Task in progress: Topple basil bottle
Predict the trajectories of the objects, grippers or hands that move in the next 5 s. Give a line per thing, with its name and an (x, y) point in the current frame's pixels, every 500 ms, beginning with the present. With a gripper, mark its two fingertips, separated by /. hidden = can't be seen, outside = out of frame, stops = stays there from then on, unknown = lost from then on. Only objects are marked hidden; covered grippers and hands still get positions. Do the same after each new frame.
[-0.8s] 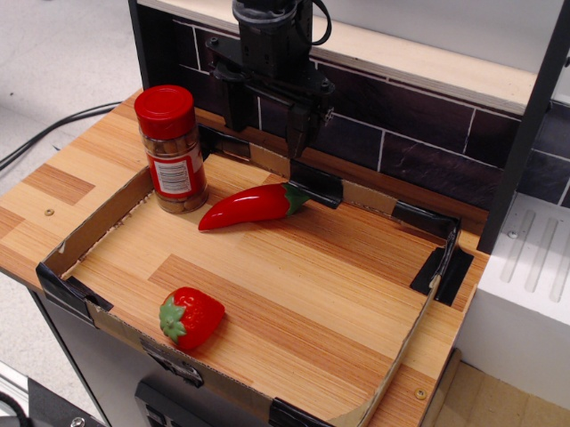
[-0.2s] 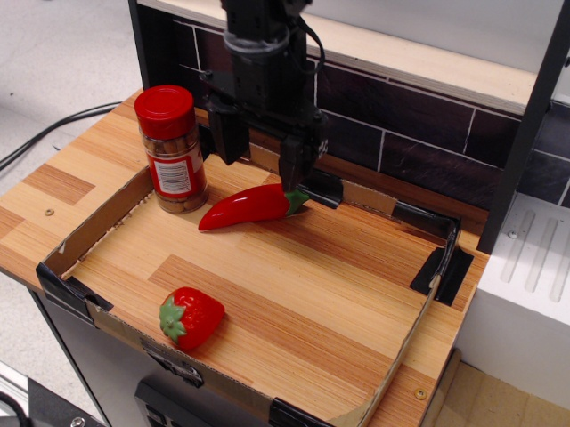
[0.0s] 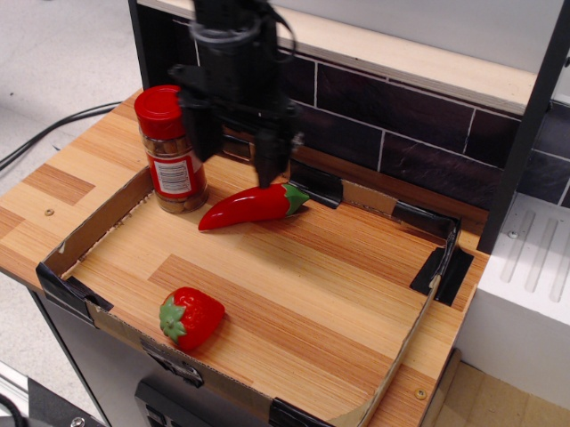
red-capped basil bottle: (174, 149) (174, 149) (173, 150) (172, 150) (174, 149) (193, 147) (206, 141) (193, 131) (178, 147) (147, 176) (141, 196)
black robot gripper: (205, 159)/(266, 186) (150, 155)/(212, 181) (109, 140)/(171, 165) (111, 124)/(173, 147) (130, 116)/(188, 138) (154, 111)/(207, 130) (172, 108)/(216, 126) (173, 106)/(201, 125) (146, 138)/(176, 160) (88, 185)/(135, 206) (77, 219)/(134, 241)

